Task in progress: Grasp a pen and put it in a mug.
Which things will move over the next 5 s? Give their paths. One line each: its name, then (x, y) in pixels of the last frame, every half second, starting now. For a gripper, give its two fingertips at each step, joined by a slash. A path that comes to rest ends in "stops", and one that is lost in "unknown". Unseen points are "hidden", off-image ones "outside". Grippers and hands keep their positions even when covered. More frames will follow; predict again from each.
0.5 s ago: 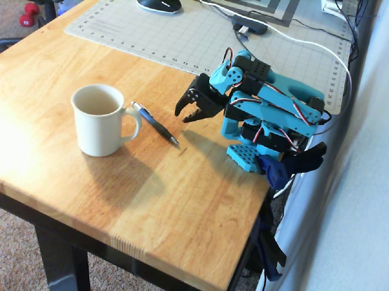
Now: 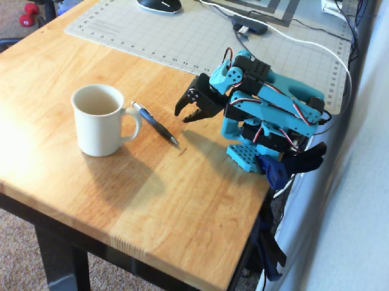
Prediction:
blue and black pen: (156, 123) (156, 123) (156, 123) (156, 123) (156, 123) (156, 122) (148, 103) (134, 70) (120, 38) (109, 38) (98, 59)
gripper: (181, 121)/(176, 117) (179, 124)/(173, 120) (181, 116)/(165, 114) (171, 113)/(157, 121) (166, 122)/(152, 131) (169, 124)/(155, 133) (169, 124)/(165, 126) (140, 101)/(136, 103) (114, 35)/(111, 35) (103, 30)/(101, 30) (94, 50)/(93, 54)

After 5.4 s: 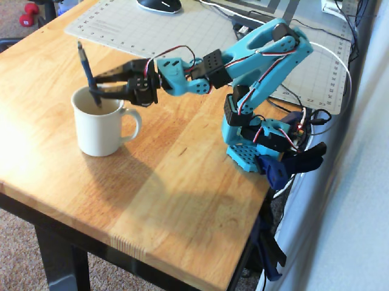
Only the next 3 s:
blue and black pen: (90, 76) (89, 98) (88, 111) stops
gripper: (89, 85)/(89, 90) (91, 96)/(91, 102) (96, 59)/(94, 63) (129, 65)/(127, 63) (165, 92)/(163, 90) (174, 116)/(174, 116) (179, 120)/(178, 120)

